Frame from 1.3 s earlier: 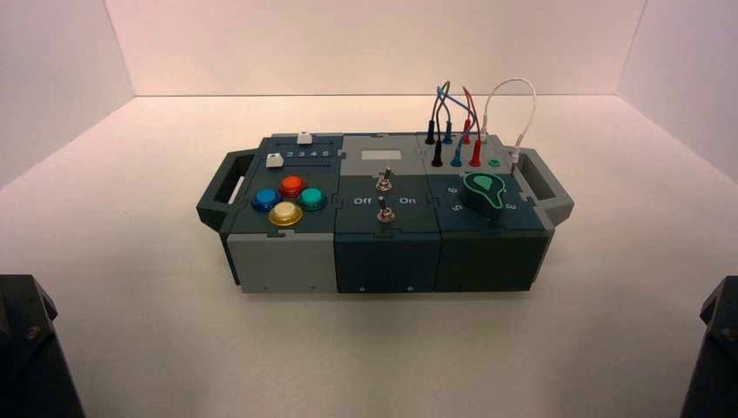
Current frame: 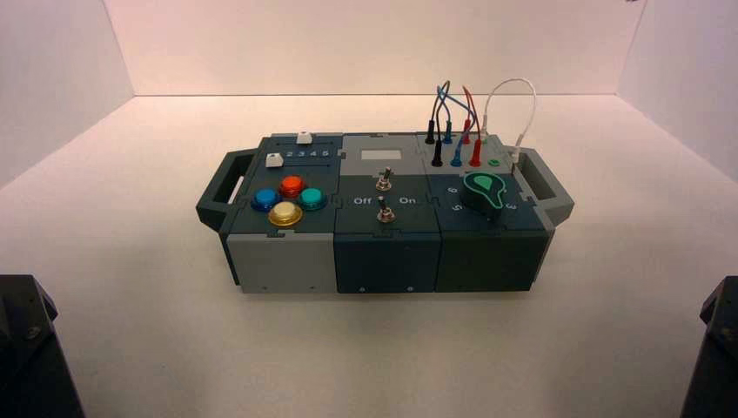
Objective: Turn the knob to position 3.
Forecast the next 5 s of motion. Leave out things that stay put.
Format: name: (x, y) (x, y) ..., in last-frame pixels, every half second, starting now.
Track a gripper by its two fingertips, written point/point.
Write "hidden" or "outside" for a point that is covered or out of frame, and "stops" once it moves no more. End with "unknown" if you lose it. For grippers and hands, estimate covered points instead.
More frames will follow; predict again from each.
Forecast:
robot's left gripper: outside outside (222, 27)/(222, 27) (261, 64)/(261, 64) (270, 69)/(271, 69) (272, 69)/(272, 69) (272, 67)/(272, 67) stops
robot's right gripper: outside (608, 30)/(609, 30) (553, 76)/(554, 77) (519, 140)/(520, 140) (495, 190)/(496, 190) (494, 207)/(495, 207) (483, 202)/(484, 202) (488, 205)/(488, 205) (490, 205)/(490, 205) stops

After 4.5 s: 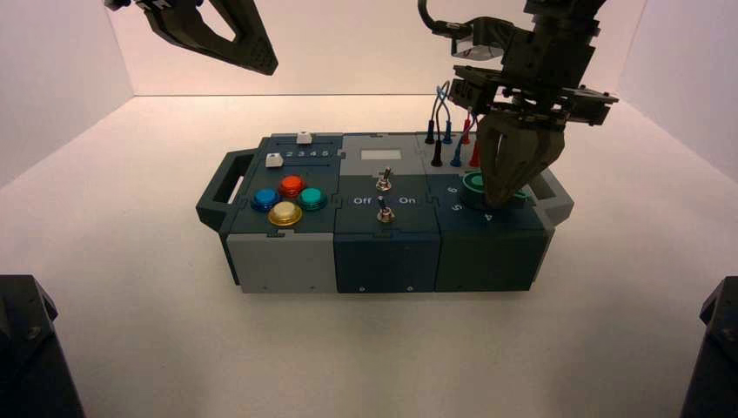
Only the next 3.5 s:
robot's left gripper: (271, 67)/(271, 67) (270, 63)/(270, 63) (269, 63)/(269, 63) (269, 64)/(269, 64) (268, 60)/(268, 60) (267, 57)/(267, 57) stops
robot's right gripper: (491, 201)/(492, 201) (492, 201)/(493, 201) (495, 202)/(496, 202) (499, 204)/(500, 204) (504, 206)/(505, 206) stops

